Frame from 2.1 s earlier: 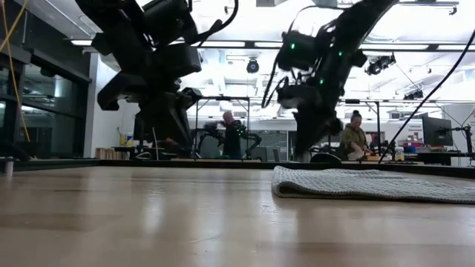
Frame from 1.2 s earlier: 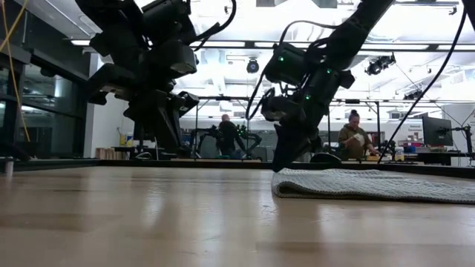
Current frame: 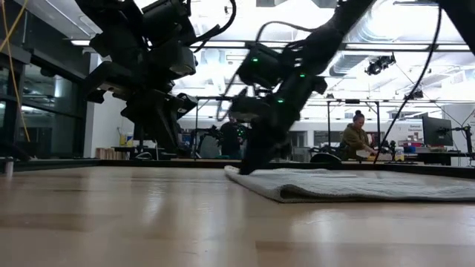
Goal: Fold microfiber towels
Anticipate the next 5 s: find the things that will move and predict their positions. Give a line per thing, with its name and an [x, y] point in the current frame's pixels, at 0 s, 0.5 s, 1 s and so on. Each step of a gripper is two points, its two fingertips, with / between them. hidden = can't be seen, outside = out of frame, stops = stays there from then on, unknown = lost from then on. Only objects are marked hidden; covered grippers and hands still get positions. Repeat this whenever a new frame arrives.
grey microfiber towel: [353, 186] [338, 184] stops
robot's left gripper: [176, 149]/[173, 149] [175, 148]/[172, 148] [183, 138]/[181, 138] [217, 116]/[217, 116] [218, 116]/[218, 115] [222, 112]/[223, 111] [233, 132]/[234, 131] [233, 133]/[234, 132] [230, 141]/[231, 139] [237, 149]/[239, 143] [238, 155]/[241, 150]
robot's right gripper: [251, 183]/[251, 183] [238, 173]/[238, 173] [236, 136]/[236, 136] [284, 146]/[284, 146] [296, 146]/[296, 147] [302, 149]/[303, 151] [303, 149]/[304, 151] [303, 149]/[304, 151] [302, 149]/[303, 151] [306, 145]/[308, 150] [306, 159]/[308, 164]

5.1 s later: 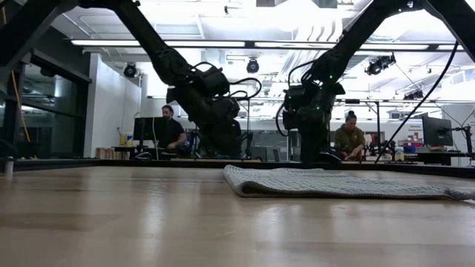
grey microfiber towel: [338, 184] [338, 184] [338, 183] [337, 183] [337, 183] [336, 182] [335, 182] [335, 182] [332, 181] [327, 178] [327, 178]
robot's left gripper: [237, 157]/[239, 153] [233, 159]/[236, 155] [233, 159]/[235, 155] [228, 162]/[231, 158] [227, 164]/[230, 161] [227, 170]/[230, 166] [230, 168]/[233, 163] [230, 167]/[232, 165] [232, 161]/[233, 161] [235, 159]/[235, 159] [228, 160]/[228, 160]
robot's right gripper: [304, 160]/[306, 165] [304, 159]/[305, 164] [306, 165]/[307, 172] [311, 164]/[312, 169] [309, 162]/[311, 167] [308, 162]/[309, 168] [308, 163]/[309, 168] [310, 167]/[310, 167] [311, 167]/[311, 167] [319, 145]/[319, 145] [327, 143]/[327, 143]

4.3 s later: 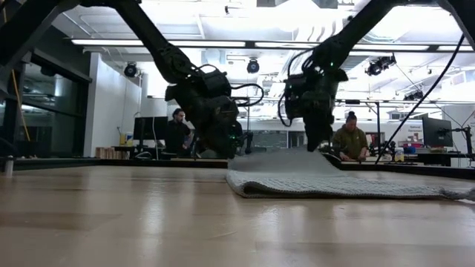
grey microfiber towel: [327, 178] [327, 178] [327, 178] [328, 176] [330, 173] [332, 170] [334, 164] [344, 173] [349, 181] stops
robot's left gripper: [233, 158]/[233, 158] [234, 158]/[234, 158] [219, 166]/[219, 166] [235, 166]/[235, 166] [243, 152]/[243, 152] [244, 147]/[244, 147] [240, 123]/[240, 123] [244, 118]/[243, 116] [245, 118]/[243, 113] [244, 124]/[242, 121] [216, 147]/[215, 147]
robot's right gripper: [312, 152]/[312, 152] [323, 144]/[323, 144] [337, 147]/[337, 147] [357, 147]/[357, 147] [368, 148]/[368, 149] [383, 147]/[383, 147] [397, 146]/[397, 146] [413, 145]/[411, 147] [429, 138]/[423, 147] [394, 138]/[389, 147] [381, 152]/[381, 158]

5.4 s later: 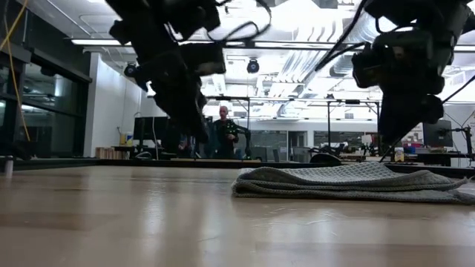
robot's left gripper: [210, 144]/[208, 143] [199, 129]/[195, 127] [203, 119]/[197, 116] [202, 120]/[196, 117] [206, 119]/[200, 116] [210, 115]/[206, 111] [220, 94]/[220, 94] [236, 119]/[236, 119] [245, 143]/[245, 143] [252, 172]/[252, 172] [255, 172]/[255, 172]
robot's right gripper: [383, 135]/[386, 141] [394, 147]/[401, 156] [401, 135]/[409, 148] [394, 122]/[401, 137] [365, 122]/[369, 136] [351, 121]/[351, 121] [361, 146]/[361, 146] [372, 141]/[372, 141] [374, 142]/[374, 142] [382, 139]/[382, 139] [391, 151]/[391, 151]

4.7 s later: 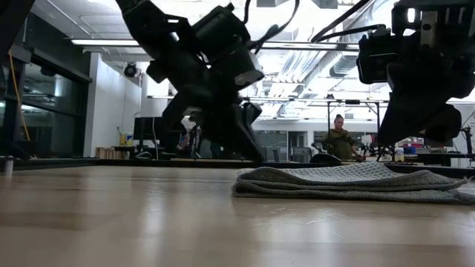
grey microfiber towel: [349, 183] [345, 184] [341, 184] [320, 182] [298, 180] [276, 178] [268, 179] [269, 180] [271, 181] [279, 182] [291, 183]
robot's left gripper: [264, 162]/[264, 162] [253, 182]/[253, 182] [243, 188]/[243, 188] [236, 196]/[236, 196] [231, 203]/[231, 203] [227, 197]/[227, 197] [235, 188]/[235, 188] [242, 184]/[242, 184] [251, 185]/[251, 185] [262, 186]/[262, 186] [275, 191]/[275, 191]
robot's right gripper: [383, 141]/[383, 141] [394, 159]/[394, 159] [392, 194]/[392, 194] [366, 193]/[366, 193] [343, 188]/[343, 188] [330, 184]/[330, 184] [310, 163]/[310, 163] [316, 160]/[316, 160] [316, 172]/[316, 173] [312, 172]/[312, 172] [327, 178]/[327, 178]

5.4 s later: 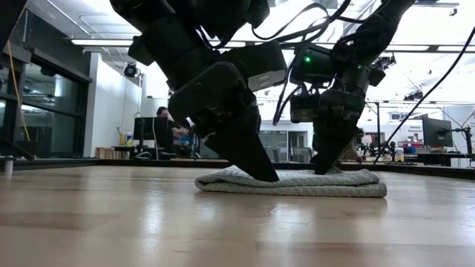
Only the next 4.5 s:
grey microfiber towel: [291, 182] [293, 182] [295, 182] [294, 179] [279, 179] [284, 180] [267, 180] stops
robot's left gripper: [276, 190]/[276, 190] [284, 186]/[284, 186] [278, 188]/[278, 188] [283, 190]/[283, 190] [279, 191]/[279, 191] [261, 200]/[261, 200] [253, 189]/[253, 189] [260, 154]/[259, 155] [217, 163]/[216, 163] [214, 130]/[213, 130]
robot's right gripper: [318, 175]/[318, 175] [310, 169]/[310, 169] [336, 166]/[336, 166] [325, 193]/[325, 193] [310, 182]/[310, 182] [325, 185]/[325, 185] [316, 174]/[316, 174] [299, 135]/[299, 135] [311, 143]/[311, 143] [309, 140]/[309, 140]

